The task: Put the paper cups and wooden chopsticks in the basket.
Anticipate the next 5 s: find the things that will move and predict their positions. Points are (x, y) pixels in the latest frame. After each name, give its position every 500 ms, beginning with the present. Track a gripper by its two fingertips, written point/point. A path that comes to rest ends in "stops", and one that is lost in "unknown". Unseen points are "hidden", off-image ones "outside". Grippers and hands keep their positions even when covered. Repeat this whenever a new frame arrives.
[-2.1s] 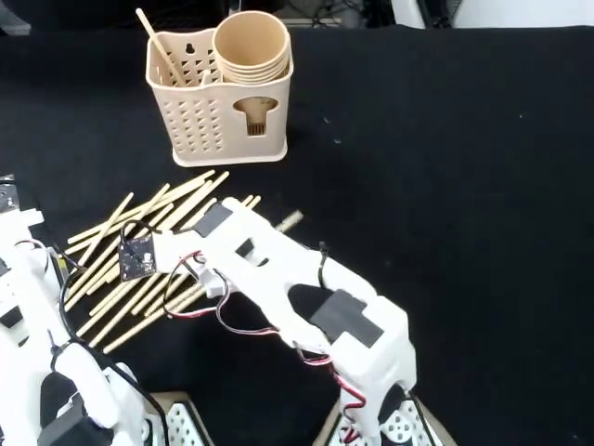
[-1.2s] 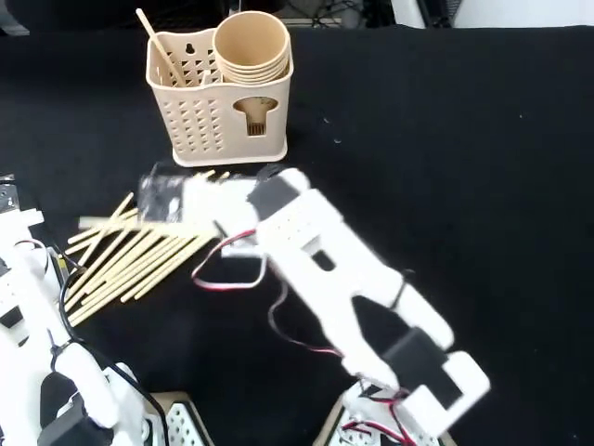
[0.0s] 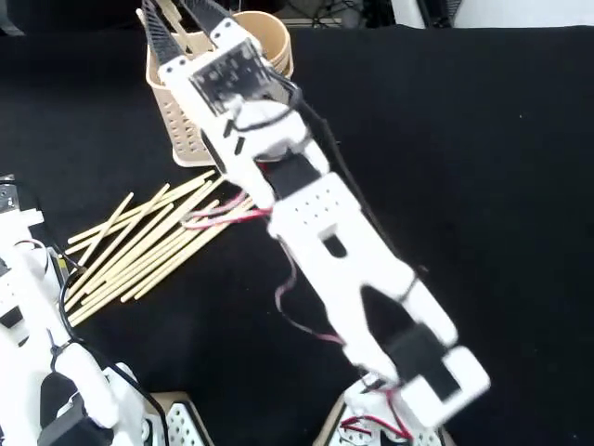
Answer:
wooden chopstick: (176, 25) (148, 42) (166, 76) (176, 95) stops
wooden chopstick: (173, 27) (145, 43) (166, 79) (179, 100) stops
wooden chopstick: (187, 248) (187, 248) (187, 248) (187, 248) (187, 248) (187, 248) (187, 248) (187, 246) (189, 231) (193, 208) (169, 156)
wooden chopstick: (138, 274) (138, 274) (138, 274) (138, 274) (138, 274) (138, 274) (138, 274) (146, 266) (153, 252) (161, 235) (146, 187)
left gripper: (42, 260)/(61, 258) (42, 260)/(61, 258) (42, 260)/(61, 258) (62, 254)/(83, 256) (115, 249)/(139, 259) (159, 249)/(184, 269) (167, 238)/(187, 258) (178, 240)/(189, 250) (179, 233)/(186, 239) (173, 219)/(181, 225) (140, 173)/(153, 179)
right gripper: (146, 0)/(167, 0) (128, 30)/(143, 20) (144, 37)/(168, 22) (159, 36)/(195, 16) (189, 52)/(227, 25) (275, 107)/(306, 75) (363, 124)/(396, 101) (358, 121)/(389, 99) (354, 141)/(384, 124) (350, 177)/(381, 167) (332, 216)/(362, 206)

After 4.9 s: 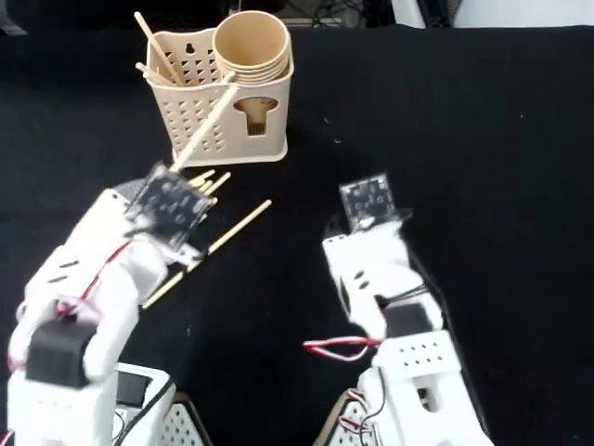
wooden chopstick: (175, 169) (148, 103) (121, 37) (148, 26) (173, 54) (199, 63) (204, 63) stops
wooden chopstick: (148, 203) (134, 123) (119, 44) (147, 33) (166, 58) (175, 68) stops
left gripper: (144, 190)/(156, 197) (126, 104)/(141, 107) (108, 17)/(126, 18) (145, 0)/(153, 0) (151, 16)/(177, 12) (109, 31)/(132, 26) (55, 154)/(74, 151) (71, 229)/(91, 228) (79, 232)/(100, 234) (85, 221)/(106, 230) (105, 229)/(121, 241)
right gripper: (332, 216)/(362, 206) (331, 216)/(361, 207) (330, 216)/(359, 208) (329, 216)/(359, 208) (329, 216)/(359, 208) (329, 216)/(359, 208) (331, 202)/(361, 193) (268, 211)/(294, 194) (253, 226)/(277, 208) (264, 253)/(286, 234) (264, 254)/(286, 236)

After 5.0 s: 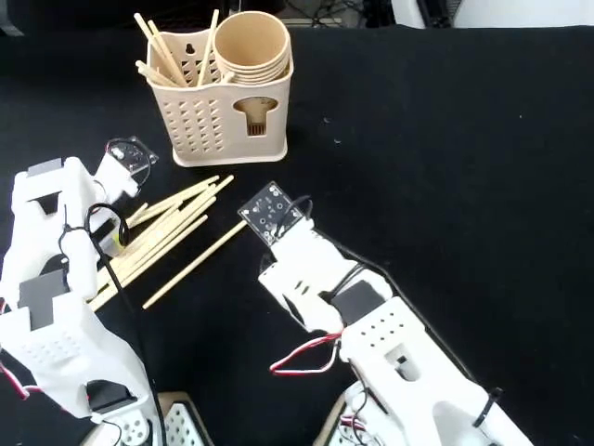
wooden chopstick: (207, 254) (209, 257) (217, 263) (218, 264) (218, 264) (223, 266) (234, 264) (236, 272) (236, 279) (243, 271) (250, 263)
wooden chopstick: (141, 270) (164, 283) (189, 280) (192, 280) (191, 279) (195, 281) (207, 278) (217, 268) (222, 263) (225, 263) (229, 262)
wooden chopstick: (171, 230) (185, 240) (203, 252) (205, 254) (209, 250) (218, 257) (228, 262) (234, 255) (238, 249) (242, 249) (246, 248)
wooden chopstick: (153, 240) (169, 251) (187, 262) (189, 264) (186, 263) (193, 269) (205, 271) (219, 262) (227, 255) stops
wooden chopstick: (150, 249) (166, 264) (179, 272) (181, 273) (177, 275) (173, 286) (178, 290) (182, 275) (182, 264) (184, 262) (187, 259)
wooden chopstick: (124, 253) (140, 267) (154, 265) (156, 265) (156, 269) (157, 269) (158, 267) (157, 255) (157, 246) stops
wooden chopstick: (122, 264) (140, 283) (154, 301) (156, 301) (154, 299) (160, 296) (169, 287) (178, 269) (183, 256) stops
wooden chopstick: (93, 258) (108, 265) (119, 266) (121, 267) stops
left gripper: (106, 230)/(122, 242) (136, 248)/(150, 261) (180, 242)/(194, 256) (182, 251)/(199, 272) (175, 266)/(194, 288) (183, 273)/(196, 288) (198, 273)/(206, 283) (213, 258)/(223, 275) (221, 248)/(231, 269) (216, 252)/(224, 269) (210, 256)/(218, 269)
right gripper: (264, 255)/(286, 236) (267, 253)/(290, 235) (318, 231)/(345, 220) (321, 239)/(348, 228) stops

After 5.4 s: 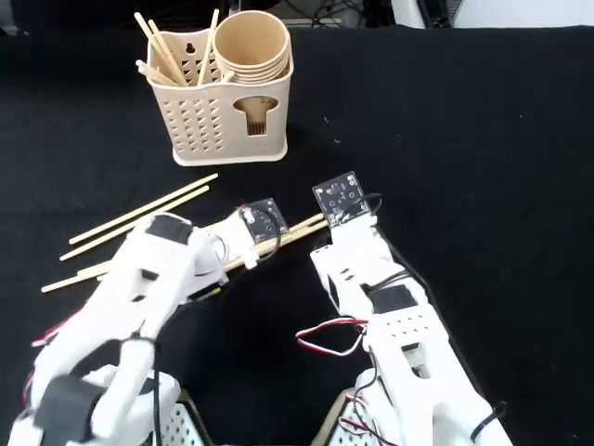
wooden chopstick: (249, 248) (212, 218) (144, 124) (125, 61) (124, 24) (141, 43) (157, 61) (171, 76) stops
wooden chopstick: (223, 255) (188, 235) (135, 146) (122, 76) (122, 30) (140, 48) (157, 67) (171, 82) stops
left gripper: (206, 258)/(213, 269) (178, 237)/(186, 245) (124, 152)/(137, 155) (110, 66)/(128, 67) (111, 3)/(131, 2) (125, 16)/(147, 13) (140, 29)/(163, 25) (146, 63)/(170, 58) (121, 186)/(144, 183) (101, 285)/(123, 285) (103, 291)/(127, 291)
right gripper: (320, 241)/(347, 230) (320, 241)/(347, 230) (328, 232)/(356, 223) (330, 229)/(358, 221) (329, 228)/(358, 220) (329, 228)/(358, 220) (329, 228)/(358, 220) (323, 233)/(350, 223) (292, 257)/(311, 240) (265, 276)/(276, 251) (253, 272)/(256, 245)

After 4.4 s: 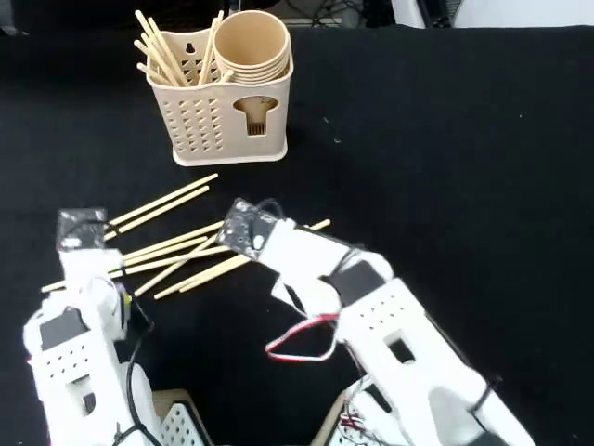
wooden chopstick: (255, 256) (255, 256) (255, 256) (255, 256) (257, 262) (260, 270) (261, 272) (261, 272) (254, 270) (255, 276) (256, 281)
wooden chopstick: (231, 262) (231, 262) (231, 262) (231, 262) (229, 266) (225, 272) (224, 273) (221, 272) (215, 270) (231, 273) (247, 275)
right gripper: (267, 277)/(280, 253) (255, 273)/(260, 246) (254, 275)/(254, 247) (252, 265)/(251, 238) (257, 268)/(254, 243) (261, 274)/(257, 250) (243, 280)/(239, 260) (239, 277)/(238, 268) (234, 275)/(234, 266) (243, 277)/(244, 268) (252, 280)/(254, 270)

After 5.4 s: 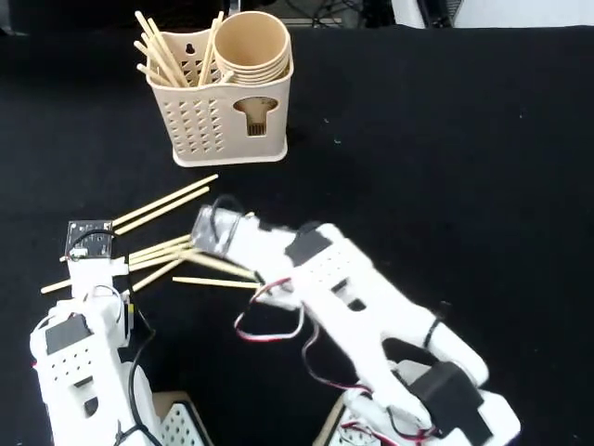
wooden chopstick: (256, 285) (256, 285) (250, 282) (256, 261) (244, 200) (205, 97) (176, 48) (156, 51) (157, 53) (174, 61) (178, 63)
wooden chopstick: (260, 277) (236, 295) (240, 283) (260, 262) (250, 202) (210, 99) (180, 52) (161, 56) (162, 59) (171, 66) (174, 68)
right gripper: (260, 282)/(263, 272) (251, 301)/(253, 279) (253, 290)/(255, 277) (262, 266)/(264, 258) (252, 212)/(257, 203) (223, 125)/(234, 113) (157, 39)/(169, 28) (139, 39)/(152, 31) (154, 58)/(166, 51) (156, 63)/(184, 45) (153, 31)/(171, 13)

